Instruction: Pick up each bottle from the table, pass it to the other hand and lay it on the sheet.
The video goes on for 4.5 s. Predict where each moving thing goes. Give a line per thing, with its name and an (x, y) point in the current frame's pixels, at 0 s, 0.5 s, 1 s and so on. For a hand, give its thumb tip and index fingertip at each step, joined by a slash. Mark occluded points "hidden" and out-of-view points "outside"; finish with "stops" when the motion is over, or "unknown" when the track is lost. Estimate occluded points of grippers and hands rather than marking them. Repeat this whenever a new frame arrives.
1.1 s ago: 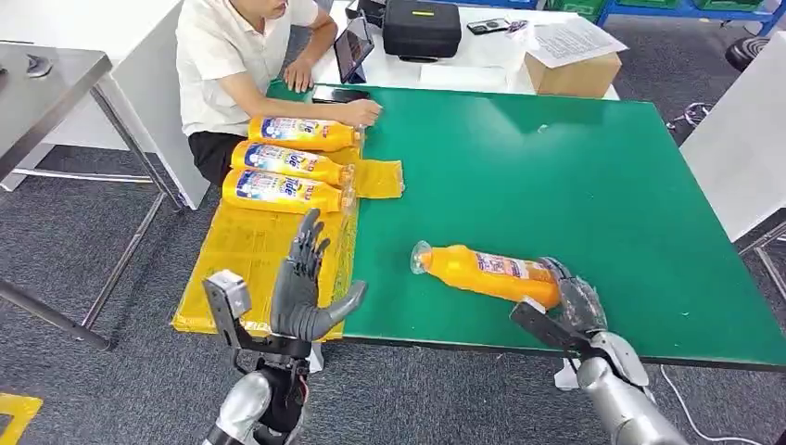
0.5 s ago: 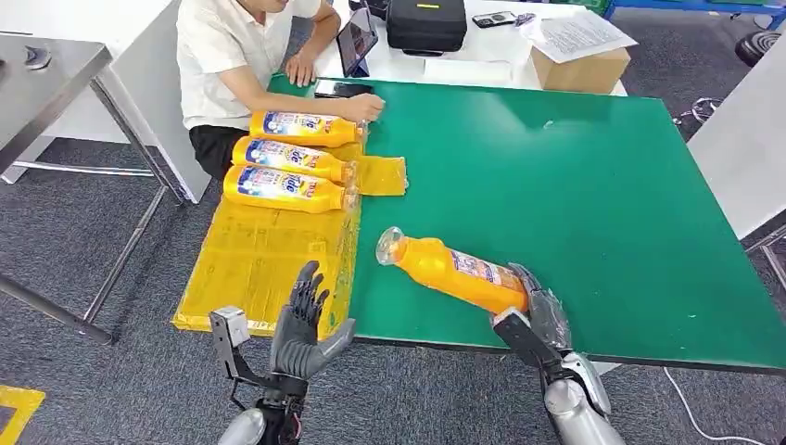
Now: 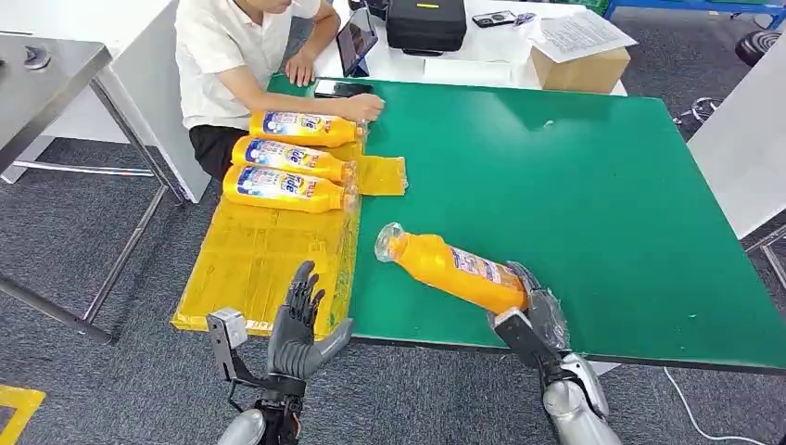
orange detergent bottle: (458, 272) (457, 258) (394, 259) (332, 259) (309, 248) (289, 219) (276, 215) (283, 244) (278, 255) (274, 255)
left robot hand: (350, 321)/(309, 262) (354, 328)/(319, 269) (359, 308)/(327, 245) (364, 287)/(334, 221) (350, 273)/(322, 213) (333, 248)/(269, 210) (310, 239)/(256, 207) (295, 257)/(292, 219) (289, 262)/(293, 230) (291, 259)/(300, 227)
right robot hand: (490, 313)/(508, 262) (483, 302)/(507, 253) (430, 306)/(450, 250) (377, 309)/(392, 248) (353, 316)/(368, 249) (331, 387)/(336, 302) (350, 382)/(371, 301) (416, 326)/(467, 258) (435, 306)/(498, 231) (440, 302)/(506, 226)

